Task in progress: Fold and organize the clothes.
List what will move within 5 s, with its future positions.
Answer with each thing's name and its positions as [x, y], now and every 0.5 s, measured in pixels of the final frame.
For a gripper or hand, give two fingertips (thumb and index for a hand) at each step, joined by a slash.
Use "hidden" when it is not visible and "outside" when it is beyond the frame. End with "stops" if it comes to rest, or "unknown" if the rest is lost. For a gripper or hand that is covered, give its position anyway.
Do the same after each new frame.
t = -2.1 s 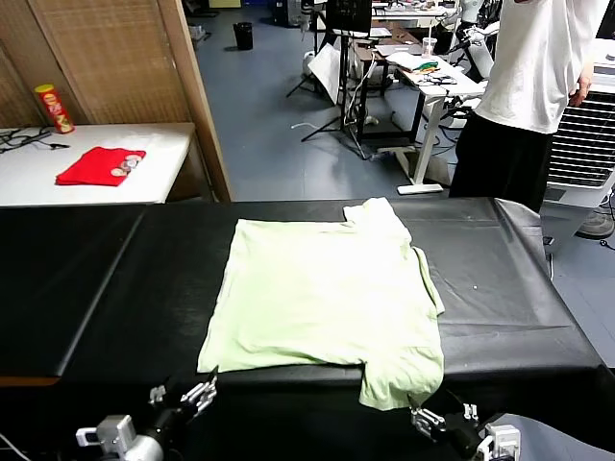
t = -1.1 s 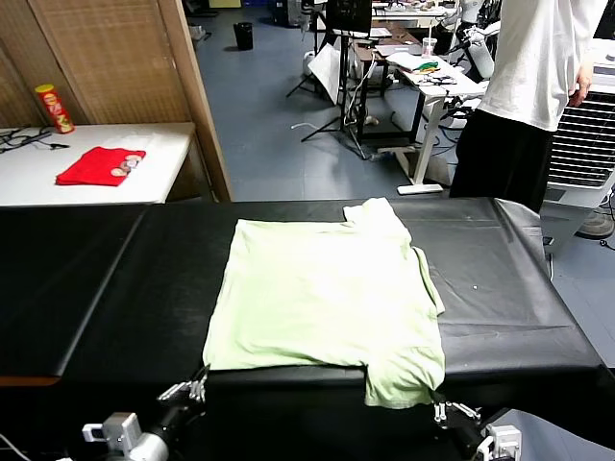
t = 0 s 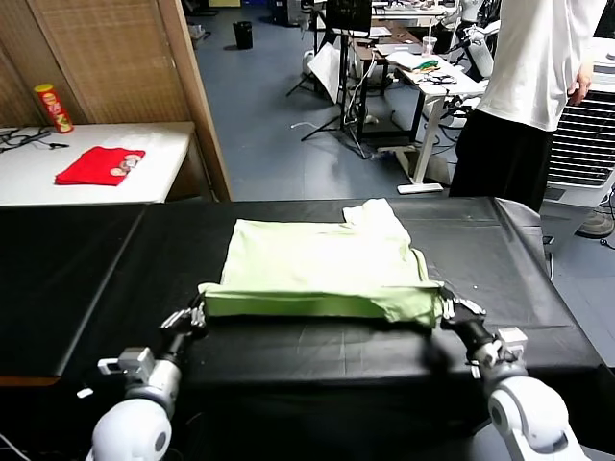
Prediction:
light green shirt: [326, 268] [327, 268] [327, 268] [327, 269] [325, 273] [319, 287] [316, 296] stops
robot's left gripper: [204, 295]/[207, 295] [198, 297]/[219, 297] [195, 316]/[229, 314] [211, 318]/[221, 317] [204, 321]/[206, 320] [190, 343]/[193, 343] [161, 348]/[199, 349] [181, 280]/[216, 278] [207, 246]/[236, 243] [211, 246]/[239, 243] [227, 247]/[237, 246]
robot's right gripper: [425, 276]/[422, 277] [445, 284]/[412, 292] [436, 313]/[408, 320] [421, 317]/[418, 318] [426, 330]/[423, 331] [426, 349]/[419, 351] [448, 307]/[409, 315] [438, 240]/[405, 245] [412, 226]/[382, 228] [398, 231]/[371, 232] [385, 232]/[382, 232]

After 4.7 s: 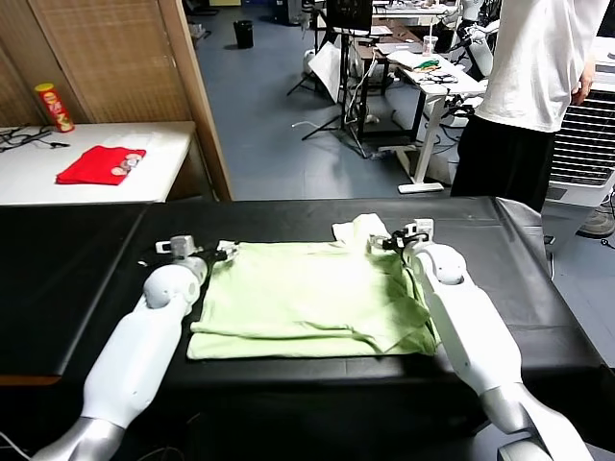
light green shirt: [316, 296] [317, 302] [317, 307] [317, 313] [316, 320] [316, 323] [316, 323] [313, 319] [307, 317] stops
human hand on the right: [575, 91]/[574, 104] [575, 92]/[573, 104] [575, 92]/[572, 104] [575, 92]/[572, 105] [577, 92]/[573, 105] [578, 92]/[574, 104] [589, 77]/[588, 88] [598, 60]/[602, 69] [593, 61]/[597, 70] [591, 61]/[593, 72] [593, 61]/[592, 73]
robot's left gripper: [214, 248]/[241, 245] [230, 247]/[233, 246] [214, 255]/[216, 255] [207, 291]/[209, 292] [203, 318]/[207, 319] [186, 298]/[220, 301] [198, 295]/[230, 294] [212, 292]/[216, 292] [203, 273]/[215, 275] [180, 289]/[214, 289] [189, 314]/[220, 312]
robot's right gripper: [392, 234]/[374, 234] [386, 225]/[384, 225] [409, 241]/[407, 241] [407, 285]/[404, 285] [408, 293]/[399, 296] [441, 261]/[406, 267] [413, 267]/[386, 270] [407, 273]/[403, 273] [406, 276]/[386, 278] [419, 273]/[385, 278] [414, 268]/[380, 275]

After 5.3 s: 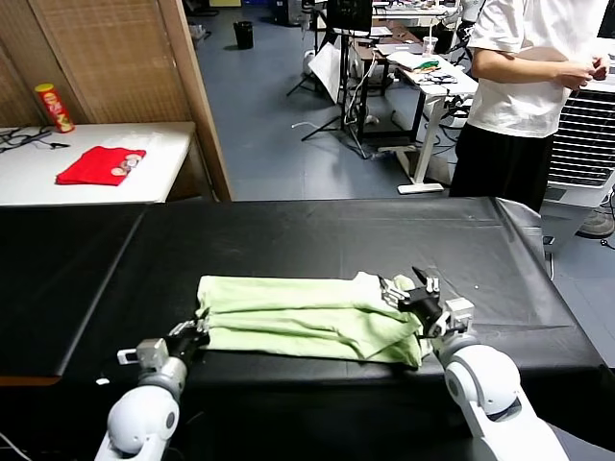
light green shirt: [307, 317] [258, 316] [240, 313] [265, 313] [273, 314] [274, 315] [277, 315] [277, 315] [272, 313] [253, 309] [183, 298]
human hand on the left: [590, 67]/[594, 76] [593, 65]/[598, 76] [596, 66]/[600, 75] [594, 65]/[598, 75] [594, 63]/[597, 74] [595, 61]/[594, 74] [595, 66]/[599, 76] [598, 64]/[602, 76] [599, 62]/[602, 73] stops
robot's left gripper: [205, 312]/[213, 312] [158, 304]/[163, 304] [159, 290]/[164, 290] [276, 294]/[280, 295] [308, 304]/[312, 305] [285, 294]/[320, 293] [215, 296]/[251, 293] [214, 308]/[242, 298] [228, 311]/[244, 300] [218, 301]/[221, 300] [130, 276]/[134, 276]
robot's right gripper: [411, 267]/[377, 275] [414, 266]/[379, 273] [421, 275]/[385, 281] [428, 280]/[391, 287] [416, 278]/[381, 287] [366, 273]/[335, 286] [355, 265]/[325, 282] [359, 257]/[326, 270] [362, 256]/[327, 270] [377, 260]/[342, 272] [389, 257]/[354, 269]

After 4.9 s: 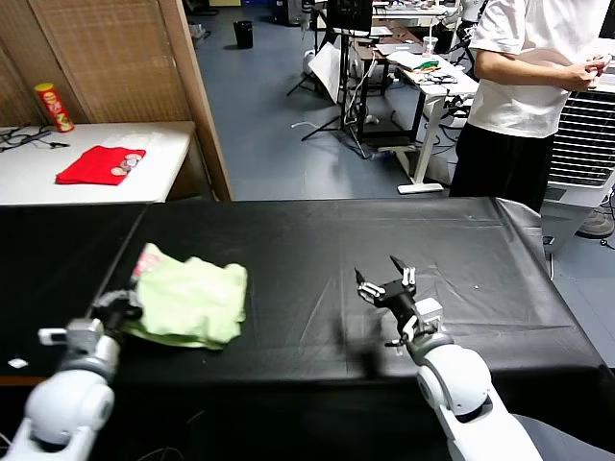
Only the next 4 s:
light green shirt: [186, 300] [168, 293] [226, 299] [254, 303] [257, 304] [292, 286] stops
human hand on the left: [602, 61]/[602, 70] [604, 61]/[602, 70] [604, 58]/[602, 69] [603, 58]/[601, 68] [603, 60]/[601, 69] [601, 59]/[601, 70] [594, 66]/[599, 74] [587, 73]/[593, 83] [583, 74]/[586, 84]
robot's left gripper: [152, 285]/[155, 285] [135, 258]/[139, 259] [258, 278]/[261, 278] [301, 296]/[328, 301] [252, 294]/[289, 300] [230, 302]/[268, 306] [217, 313]/[255, 316] [186, 346]/[227, 349] [180, 372]/[222, 375]
robot's right gripper: [389, 258]/[354, 270] [391, 263]/[357, 274] [401, 273]/[366, 282] [363, 290]/[332, 298] [325, 291]/[300, 292] [329, 256]/[326, 257] [398, 257]/[367, 274] [442, 323]/[401, 331] [458, 360]/[413, 365]

